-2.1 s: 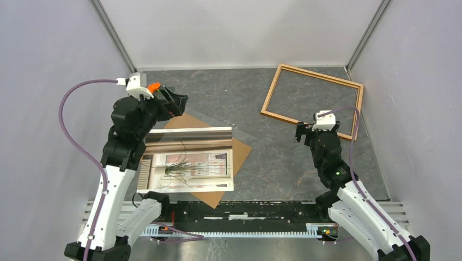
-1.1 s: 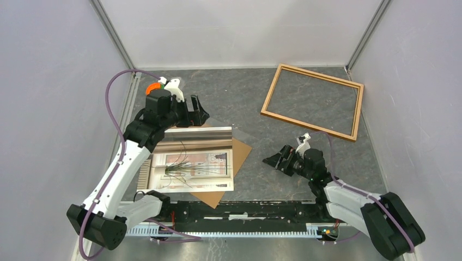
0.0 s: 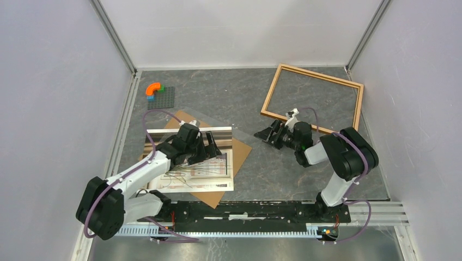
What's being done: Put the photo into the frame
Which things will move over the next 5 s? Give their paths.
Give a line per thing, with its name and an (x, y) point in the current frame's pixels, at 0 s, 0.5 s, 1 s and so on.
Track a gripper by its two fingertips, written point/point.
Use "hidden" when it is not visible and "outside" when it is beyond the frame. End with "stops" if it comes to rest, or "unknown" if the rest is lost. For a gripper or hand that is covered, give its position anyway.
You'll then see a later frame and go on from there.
clear glass pane: (206, 151) (206, 151) (206, 151) (207, 150) (211, 149) (229, 147) (251, 134) (267, 117) stops
robot's left gripper: (204, 159)/(220, 153) (207, 162)/(223, 155) (211, 158)/(226, 152) (211, 159)/(226, 153) (213, 145)/(228, 139) (213, 148)/(228, 144) (219, 149)/(234, 145) (233, 117)/(249, 116) (232, 124)/(249, 125) (230, 128)/(245, 130) (231, 129)/(246, 131)
robot's right gripper: (255, 135)/(262, 139) (253, 136)/(260, 140) (251, 135)/(256, 141) (247, 141)/(251, 144) (251, 142)/(251, 142) (267, 145)/(267, 145) (288, 121)/(288, 121) (307, 101)/(307, 101) (311, 103)/(326, 105) (304, 134)/(318, 140) (299, 129)/(307, 134)

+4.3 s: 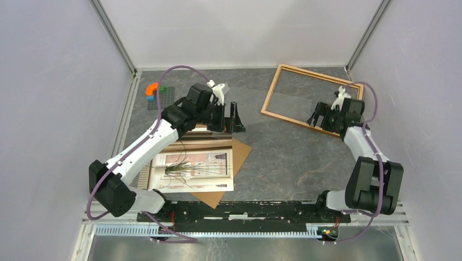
clear glass pane: (272, 120) (269, 120) (265, 120) (261, 119) (261, 112) (286, 97) (295, 94) (302, 94) (305, 94) (308, 94) (312, 93)
robot's right gripper: (308, 121)/(325, 126) (301, 130)/(311, 135) (296, 130)/(301, 135) (291, 130)/(293, 132) (293, 119)/(293, 119) (321, 99)/(321, 99) (334, 93)/(334, 93) (343, 94)/(343, 94) (346, 93)/(346, 93) (349, 91)/(349, 91) (354, 89)/(354, 89)

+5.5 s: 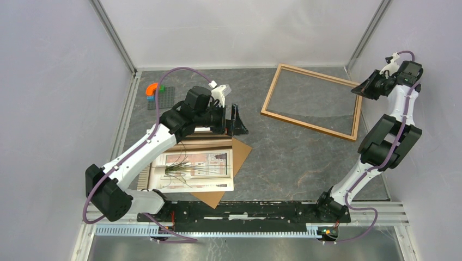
clear glass pane: (313, 94) (314, 95) (315, 95) (315, 95) (315, 95) (314, 96) (312, 96) (308, 95) (308, 94) (315, 93) (322, 92)
wooden picture frame: (315, 101) (315, 101) (315, 101) (315, 101) (315, 101) (314, 101) (312, 100) (306, 99) (302, 99) stops
robot's left gripper: (233, 129)/(248, 132) (233, 129)/(248, 132) (233, 130)/(248, 133) (233, 130)/(248, 133) (233, 130)/(248, 133) (234, 130)/(248, 133) (234, 130)/(248, 133) (234, 130)/(248, 133) (233, 130)/(248, 133) (236, 120)/(252, 117) (244, 103)/(257, 101)
robot's right gripper: (354, 91)/(354, 91) (356, 92)/(356, 92) (357, 91)/(357, 91) (357, 91)/(357, 91) (358, 91)/(358, 91) (358, 91)/(358, 91) (354, 91)/(356, 93) (345, 92)/(349, 95) (341, 99)/(341, 99) (357, 88)/(357, 88) (360, 80)/(360, 80)

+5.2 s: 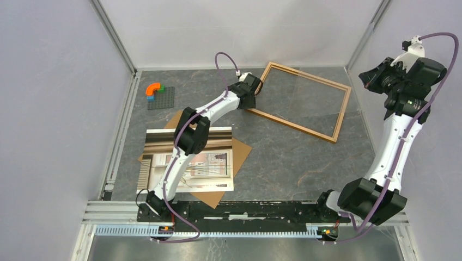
clear glass pane: (325, 91) (333, 80) (311, 69) (287, 88) (282, 104) (285, 108) (287, 109) stops
wooden picture frame: (300, 100) (295, 107) (291, 112) stops
robot's left gripper: (244, 107)/(252, 106) (243, 121)/(247, 121) (224, 127)/(238, 126) (190, 96)/(209, 92) (212, 103)/(230, 102) (215, 109)/(232, 109) stops
robot's right gripper: (362, 74)/(362, 74) (368, 48)/(368, 48) (316, 45)/(316, 45) (298, 70)/(298, 70) (318, 105)/(318, 105) (323, 108)/(323, 108) (325, 109)/(325, 109) (330, 107)/(330, 107) stops

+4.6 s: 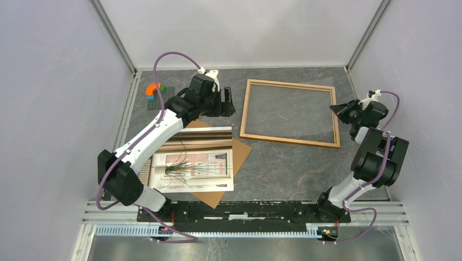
robot's right gripper: (332, 107)/(332, 107) (332, 107)/(332, 107) (333, 107)/(333, 107) (332, 109)/(332, 109) (330, 113)/(330, 113) (330, 112)/(330, 112) (328, 112)/(331, 116) (324, 110)/(335, 117) (293, 105)/(308, 107) (314, 104)/(331, 109) (321, 102)/(335, 107)

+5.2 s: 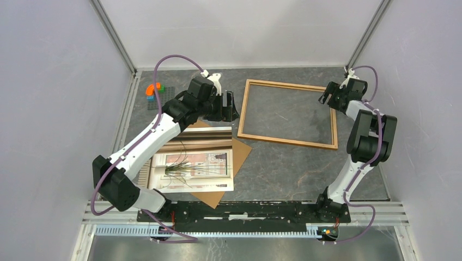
robot's left gripper: (222, 115)/(239, 116) (222, 115)/(239, 116) (222, 115)/(239, 116) (223, 116)/(239, 117) (224, 120)/(241, 120) (233, 112)/(248, 107) (235, 103)/(247, 98) (239, 103)/(248, 99) (240, 105)/(247, 102) (240, 104)/(248, 101) (239, 105)/(251, 100)
robot's right gripper: (320, 100)/(334, 105) (320, 96)/(333, 102) (320, 91)/(332, 96) (316, 89)/(326, 94) (314, 92)/(325, 98) (309, 94)/(324, 98) (323, 98)/(337, 104) (322, 97)/(332, 102) (318, 90)/(328, 95) stops

